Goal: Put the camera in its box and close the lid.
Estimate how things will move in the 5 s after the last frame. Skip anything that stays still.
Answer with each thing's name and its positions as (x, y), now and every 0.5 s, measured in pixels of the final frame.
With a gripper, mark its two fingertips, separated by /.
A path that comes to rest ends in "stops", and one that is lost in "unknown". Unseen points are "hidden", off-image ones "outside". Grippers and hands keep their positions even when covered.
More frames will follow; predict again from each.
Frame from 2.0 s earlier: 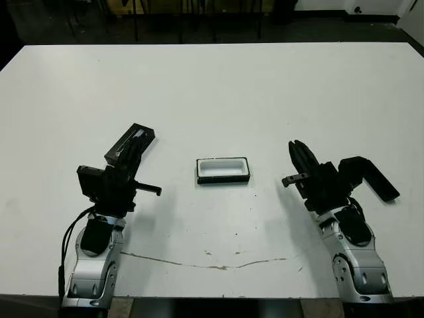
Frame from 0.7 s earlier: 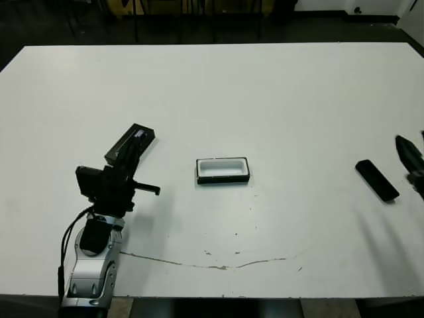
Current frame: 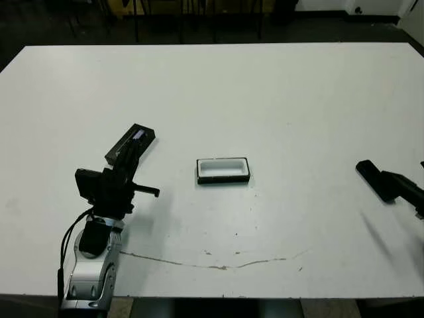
slim black camera: (377, 181) (377, 181) (377, 181) (377, 181) (377, 181) (377, 181) (376, 182) (374, 183) (363, 172) (302, 124) (251, 130)
right gripper: (382, 172)/(421, 162) (383, 172)/(418, 166) (375, 179)/(406, 175) (367, 183)/(400, 181) (364, 181)/(399, 180) (360, 183)/(397, 180) (362, 187)/(392, 182) (365, 187)/(385, 183) (354, 178)/(373, 173) (298, 134)/(310, 120) (252, 141)/(257, 122)

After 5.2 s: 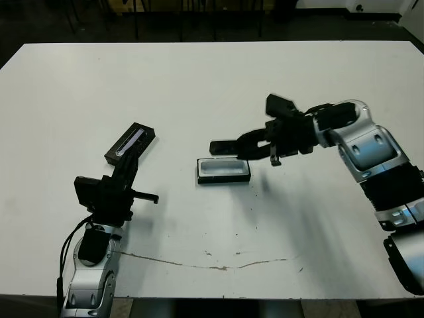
slim black camera: (233, 148) (234, 156) (233, 157) (230, 160) (227, 163) (223, 166) stops
left gripper: (131, 148)/(137, 148) (133, 148)/(139, 148) (135, 148)/(141, 149) (135, 149)/(141, 149) (136, 149)/(142, 150) (136, 150)/(142, 150) (137, 150)/(143, 151) (137, 150)/(143, 151) (138, 150)/(144, 151) (116, 129)/(123, 131) (113, 109)/(139, 122)
right gripper: (237, 158)/(238, 138) (238, 166)/(239, 147) (237, 166)/(238, 147) (233, 168)/(234, 150) (229, 171)/(230, 153) (224, 173)/(226, 156) (223, 177)/(221, 157) (227, 168)/(224, 138) (241, 141)/(242, 88) (266, 139)/(293, 111) (276, 144)/(290, 129)

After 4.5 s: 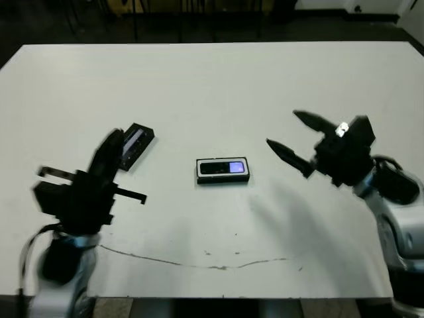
left gripper: (116, 129)/(123, 131) (113, 109)/(139, 122) (110, 98)/(150, 120) (104, 116)/(142, 138) (103, 124)/(140, 144) (103, 119)/(144, 135) (112, 122)/(153, 134) (114, 126)/(154, 139) (113, 129)/(150, 144) (117, 133)/(149, 149) (120, 136)/(146, 150)
right gripper: (266, 139)/(293, 111) (276, 144)/(290, 129) (284, 148)/(288, 143) (284, 151)/(288, 145) (284, 151)/(288, 146) (285, 150)/(289, 145) (286, 152)/(290, 147) (286, 156)/(290, 151) stops

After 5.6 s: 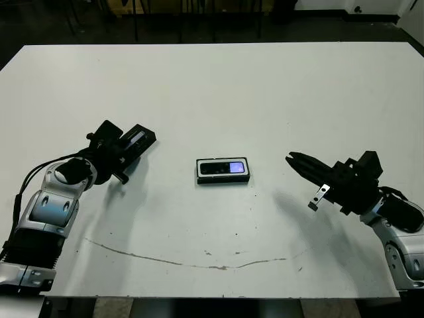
black box lid: (131, 147) (128, 147) (127, 146) (127, 146) (127, 146) (127, 146) (127, 145) (124, 143) (116, 141) (122, 142) (120, 140)
left gripper: (124, 137)/(140, 148) (148, 123)/(153, 127) (167, 120)/(169, 124) (144, 104)/(155, 114) (118, 110)/(143, 126) (114, 127)/(143, 144) (114, 138)/(141, 152) (113, 137)/(140, 151) (104, 135)/(130, 147) (111, 137)/(136, 152) (109, 135)/(132, 149)
right gripper: (286, 158)/(289, 153) (286, 158)/(289, 153) (290, 159)/(293, 155) (291, 160)/(295, 156) (290, 161)/(294, 156) (290, 161)/(293, 157) (290, 162)/(293, 157) (291, 162)/(295, 157) (294, 160)/(298, 156) (296, 160)/(300, 156) (299, 161)/(303, 157)

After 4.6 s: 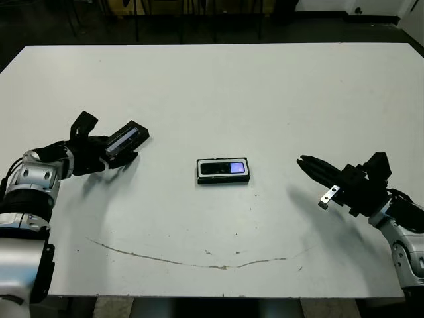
black box lid: (124, 142) (119, 139) (158, 123) (175, 139) (192, 155) (205, 165) (213, 165) (221, 166) (228, 167) (231, 170) (230, 171)
left gripper: (114, 138)/(138, 153) (108, 134)/(130, 148) (144, 114)/(166, 136) (163, 129)/(179, 152) (182, 144)/(193, 167) (197, 153)/(204, 178) (205, 154)/(212, 181) (214, 156)/(220, 184) (220, 155)/(227, 183) (225, 157)/(231, 184) (226, 156)/(229, 185)
right gripper: (297, 160)/(301, 156) (299, 162)/(303, 158) (297, 162)/(301, 158) (297, 164)/(301, 159) (297, 165)/(301, 160) (297, 166)/(301, 161) (298, 165)/(302, 161) (299, 165)/(303, 160) (300, 167)/(304, 162) stops

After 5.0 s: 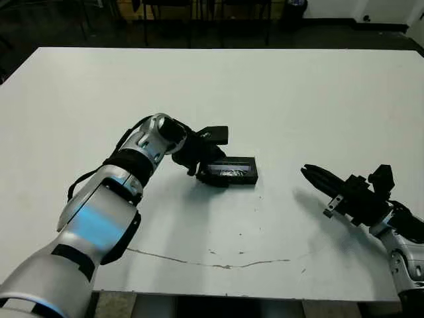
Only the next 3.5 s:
left gripper: (226, 156)/(229, 185) (203, 155)/(203, 194) (135, 147)/(146, 187) (164, 95)/(197, 107) (194, 123)/(213, 130) (225, 150)/(229, 152) (182, 135)/(186, 136) (127, 107)/(133, 108)
right gripper: (301, 169)/(305, 165) (301, 169)/(305, 165) (299, 169)/(303, 165) (299, 163)/(304, 159) (300, 163)/(304, 159) (300, 162)/(305, 158) (301, 156)/(306, 152) (309, 150)/(315, 148)

